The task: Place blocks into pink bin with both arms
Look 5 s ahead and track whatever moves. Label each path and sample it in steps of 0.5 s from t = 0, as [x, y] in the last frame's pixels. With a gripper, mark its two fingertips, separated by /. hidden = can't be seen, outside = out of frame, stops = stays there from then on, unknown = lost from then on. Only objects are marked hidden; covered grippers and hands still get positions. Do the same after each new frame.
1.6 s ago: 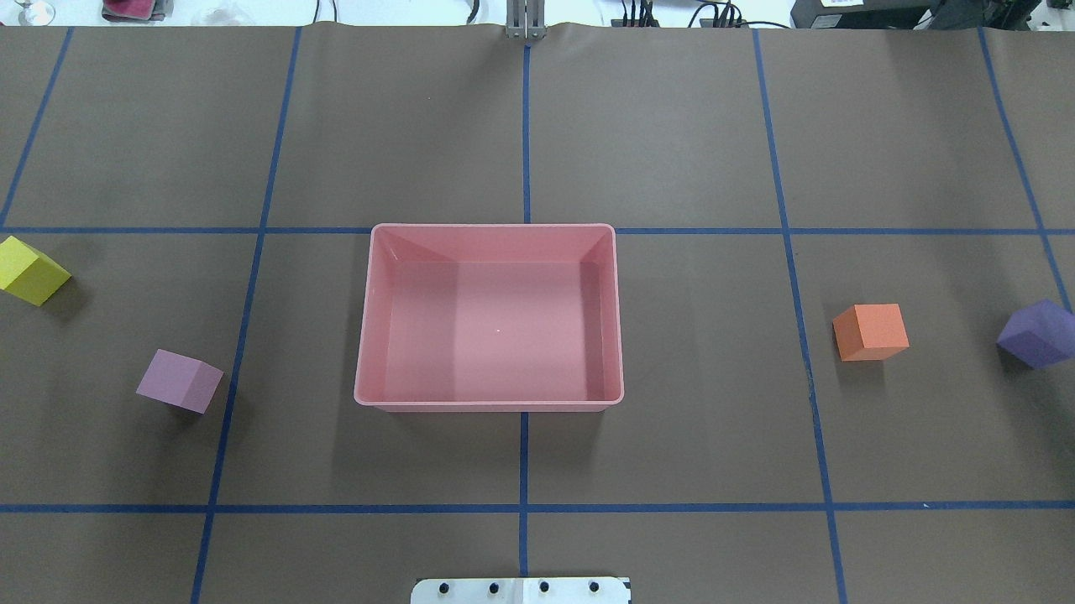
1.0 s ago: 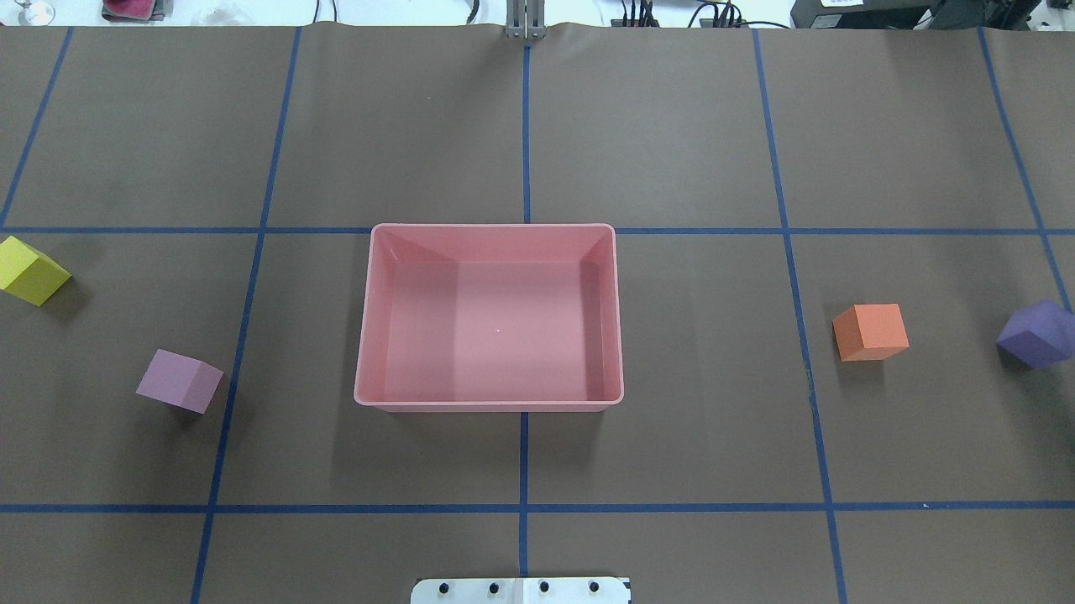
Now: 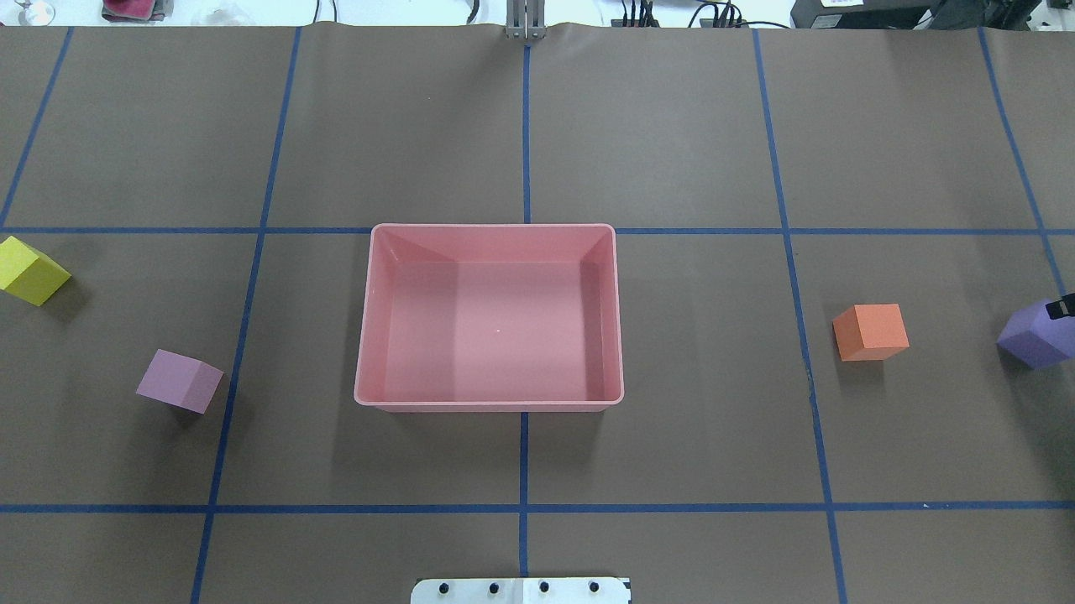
purple block: [1040, 334] [1032, 331] [1023, 328] [1022, 329] [1023, 330] [1024, 332] [1025, 332] [1025, 332] [1025, 332] [1019, 328] [986, 296]
robot's right gripper: [1051, 312]/outside [993, 343]/[1036, 318] [999, 343]/[1033, 306] [1000, 338]/[1032, 295] [1024, 332]/[1059, 289] [1036, 336]/outside [1028, 325]/outside [1014, 316]/outside [1001, 328]/[1064, 329] [1002, 335]/[1053, 335] [974, 304]/[1014, 305]

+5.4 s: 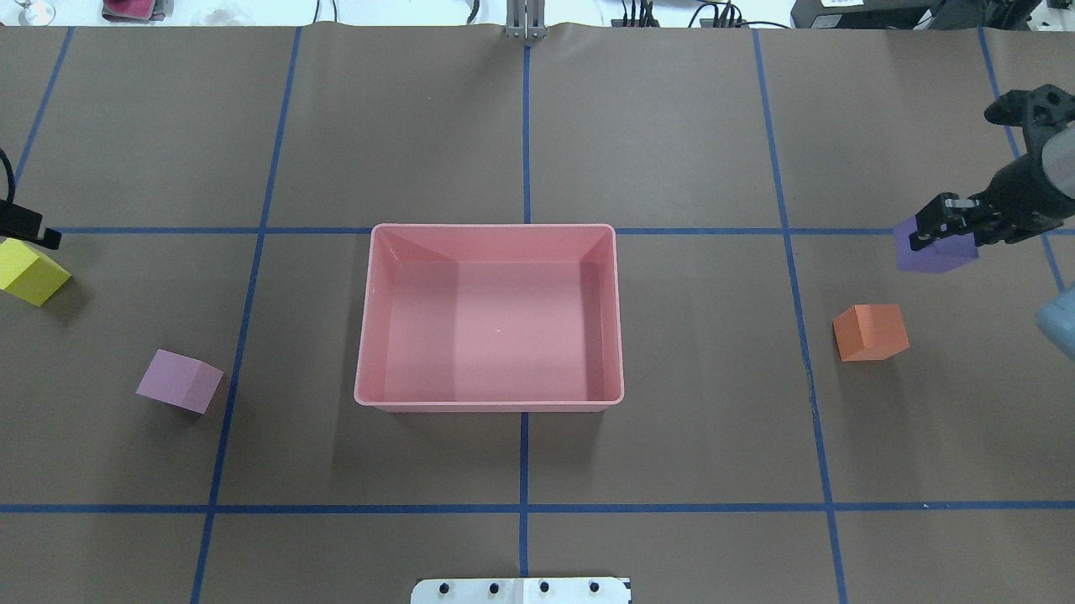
purple block: [936, 245] [763, 221] [668, 262] [585, 303] [566, 318] [557, 336] [561, 359] stops
light pink block: [180, 381] [180, 381] [180, 381] [180, 381] [180, 381] [200, 371] [261, 334] [363, 312] [457, 294] [472, 315] [472, 318]
robot's left gripper: [3, 244]/[61, 246] [102, 312]/[161, 320] [142, 353]/[202, 363] [152, 367]/[211, 378] [158, 373]/[209, 383] [181, 373]/[218, 380] [245, 326]/[283, 324] [371, 245]/[413, 234] [438, 290]/[480, 282] [454, 312]/[494, 305] [452, 313]/[494, 306]
robot's right gripper: [907, 244]/[949, 247] [724, 210]/[767, 220] [600, 249]/[645, 260] [562, 294]/[606, 304] [541, 312]/[585, 320] [534, 329]/[577, 336] [521, 332]/[588, 343] [580, 255]/[649, 274] [722, 219]/[791, 239] [799, 258]/[868, 268] [838, 285]/[905, 279]

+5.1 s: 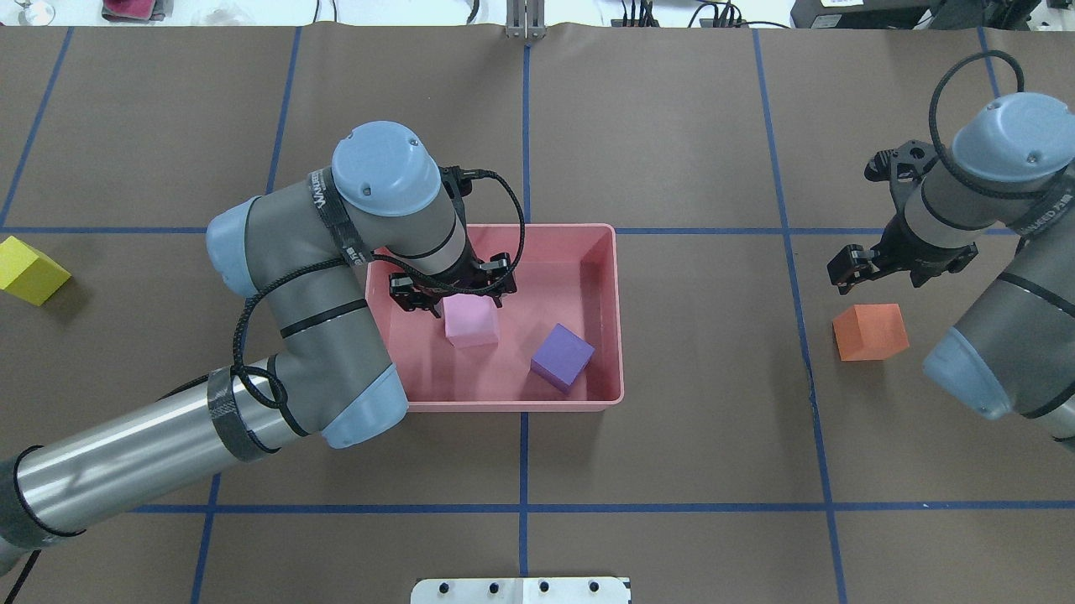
orange block: [870, 332] [870, 332] [870, 332] [876, 334] [840, 317] [740, 268] [614, 276] [491, 345] [444, 371] [447, 376] [454, 373]
robot's left gripper: [449, 312]/[496, 304] [440, 310]/[504, 300] [441, 310]/[505, 300] [441, 308]/[505, 298] [383, 256]/[450, 247] [201, 204]/[268, 216] [16, 154]/[75, 180] outside outside outside/[10, 211] [5, 236]/[47, 258]
robot's right gripper: [841, 289]/[909, 282] [843, 303]/[908, 296] [845, 317]/[908, 311] [849, 328]/[907, 323] [829, 325]/[870, 323] [720, 253]/[765, 259] [578, 262]/[626, 274] [469, 330]/[516, 343] [426, 355]/[470, 368] [422, 362]/[472, 377] [423, 338]/[490, 357]

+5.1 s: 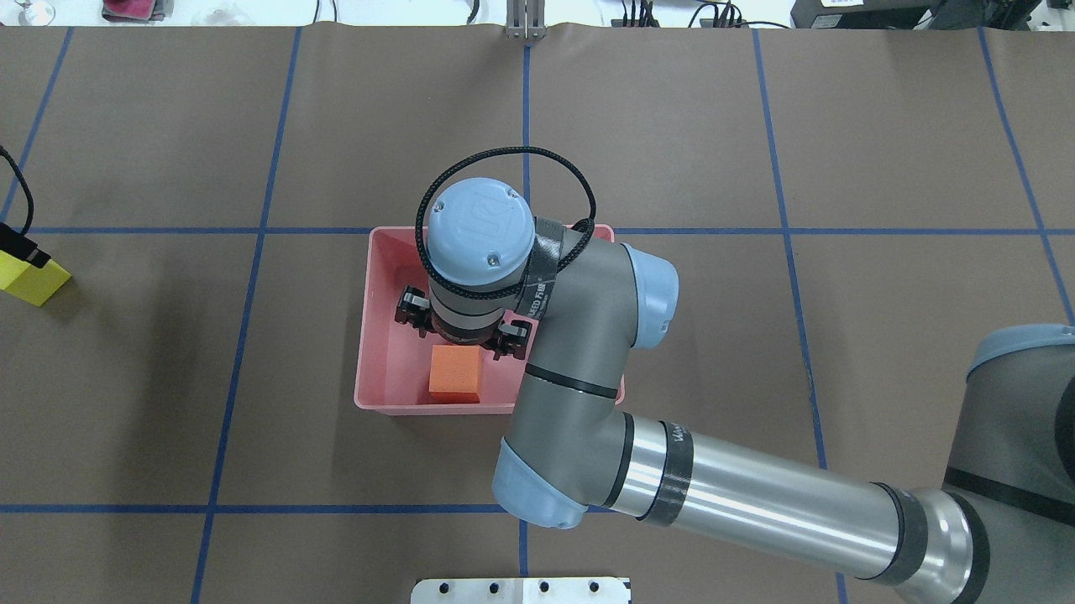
yellow block: [30, 270] [30, 270] [65, 255] [203, 240] [406, 285] [500, 362] [508, 372] stops
robot's left gripper: [5, 241]/[47, 263] [11, 260]/[51, 282] [42, 263]/[68, 276] [169, 181]/[200, 178] [390, 251]/[429, 239] [488, 367]/[528, 361] [486, 361]/[542, 352] [408, 306]/[472, 293] [147, 251]/[212, 256] outside outside
robot's right gripper: [427, 333]/[494, 353] [439, 310]/[506, 331] [507, 235]/[576, 262] [688, 179]/[755, 200] [801, 179]/[869, 189] [825, 186]/[892, 194] [834, 187]/[901, 195] [866, 180]/[935, 188] [987, 176]/[1058, 176] outside outside

